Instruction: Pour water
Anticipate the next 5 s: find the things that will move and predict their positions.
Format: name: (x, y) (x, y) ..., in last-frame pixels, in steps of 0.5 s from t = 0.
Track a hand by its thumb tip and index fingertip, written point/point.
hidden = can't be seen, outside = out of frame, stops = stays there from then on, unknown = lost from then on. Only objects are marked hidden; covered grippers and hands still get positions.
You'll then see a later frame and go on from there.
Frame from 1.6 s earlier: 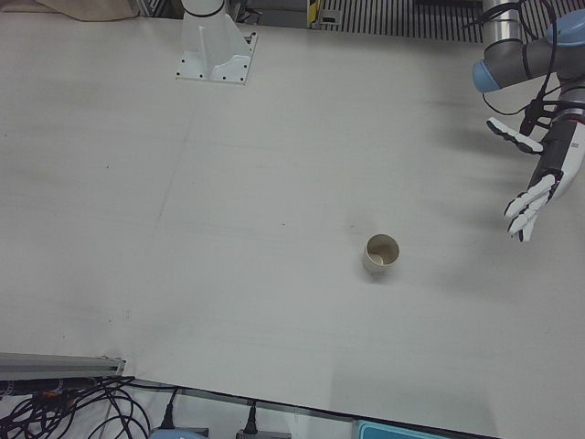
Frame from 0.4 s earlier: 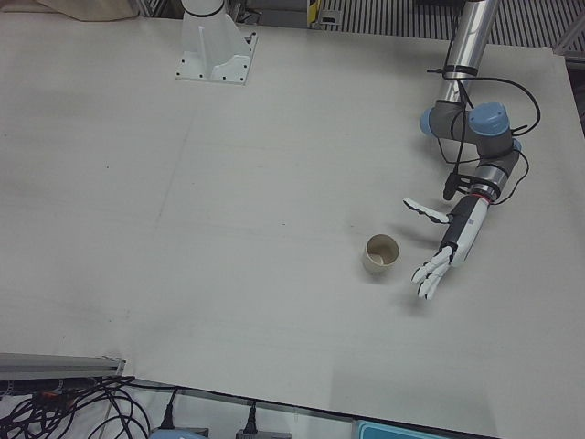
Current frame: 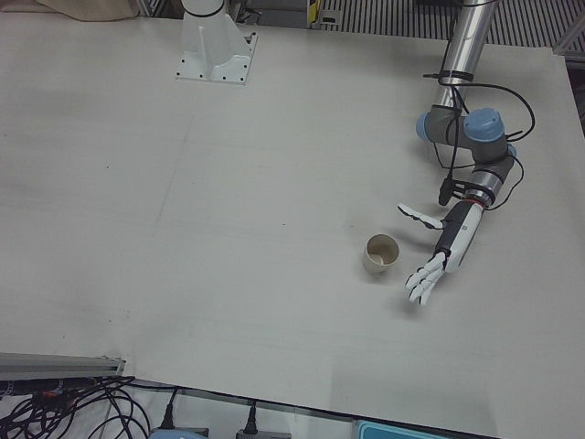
beige cup: (380, 253) (379, 253) (378, 253) (378, 253) (381, 249) (383, 249) (372, 248) (354, 247) (336, 245) stops
right white robot hand: (399, 206)/(406, 287) (387, 212)/(389, 282) (376, 218)/(373, 277) (366, 224)/(358, 271) (366, 226)/(367, 258) (364, 229)/(367, 259) (353, 232)/(356, 258) (336, 234)/(338, 256) (319, 236)/(320, 255) (314, 237)/(315, 255) (314, 238)/(315, 256)

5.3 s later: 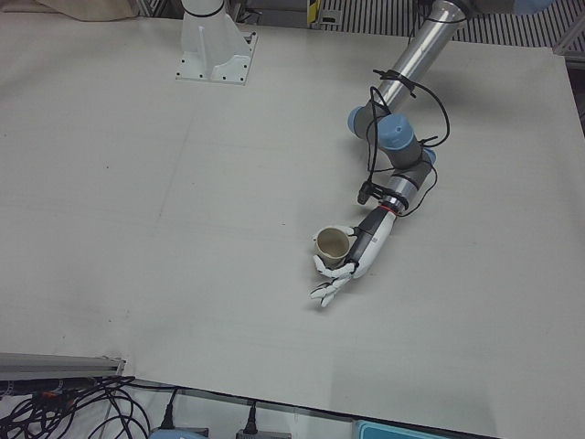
beige cup: (332, 247) (333, 247) (335, 246) (319, 241) (267, 227) (216, 212) (161, 198) (103, 184) (81, 176) (66, 169) (82, 164)
right white robot hand: (314, 238)/(315, 256) (315, 237)/(317, 256) (316, 237)/(318, 255) (302, 232)/(303, 250) (252, 217)/(250, 234) (203, 202)/(198, 218) (152, 188)/(143, 203) (98, 175)/(85, 191) (77, 167)/(62, 183) (62, 159)/(46, 177) (78, 154)/(61, 171)

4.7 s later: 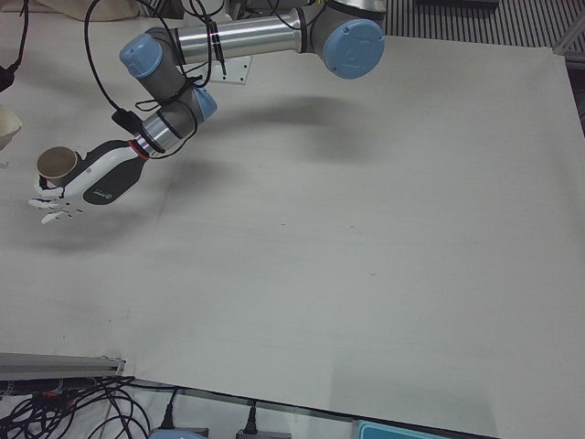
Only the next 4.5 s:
beige cup: (59, 166) (98, 162) (136, 159) (213, 194) (284, 225) (326, 240) (361, 243) (371, 241) (380, 239) (388, 238)
right white robot hand: (57, 156)/(39, 175) (92, 153)/(77, 169) (127, 149)/(114, 163) (203, 183)/(193, 199) (272, 214)/(265, 232) (314, 226)/(308, 247) (349, 230)/(345, 253) (362, 221)/(360, 262) (374, 212)/(375, 271) (384, 206)/(386, 278)

